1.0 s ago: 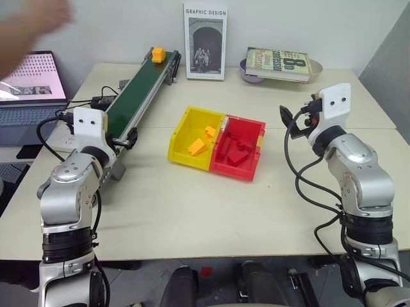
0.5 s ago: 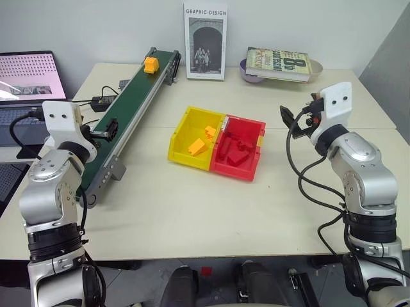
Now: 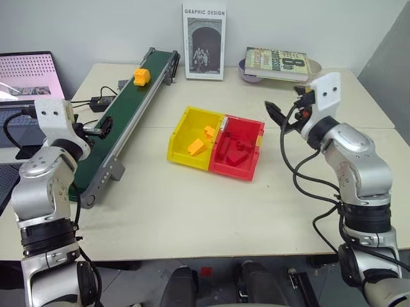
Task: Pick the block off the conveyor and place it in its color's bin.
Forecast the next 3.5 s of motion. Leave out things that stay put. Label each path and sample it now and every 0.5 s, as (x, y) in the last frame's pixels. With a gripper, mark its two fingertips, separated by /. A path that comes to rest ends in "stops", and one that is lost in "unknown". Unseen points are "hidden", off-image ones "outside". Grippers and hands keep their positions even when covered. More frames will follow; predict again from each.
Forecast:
yellow-orange toy block: (142, 77) (132, 90) (121, 106) (117, 115) (126, 110) (135, 106) (171, 129) (184, 149)
left gripper: (110, 117)/(77, 115) (115, 116)/(83, 113) (121, 118)/(94, 113) (128, 118)/(107, 112) (140, 113)/(119, 106) (151, 108)/(131, 100) (185, 117)/(167, 104) (196, 123)/(179, 104)
right gripper: (265, 101)/(294, 87) (222, 127)/(238, 100) (212, 144)/(223, 112) (213, 146)/(224, 113) (220, 144)/(233, 113) (227, 143)/(243, 113) (237, 145)/(258, 118) (242, 147)/(265, 122)

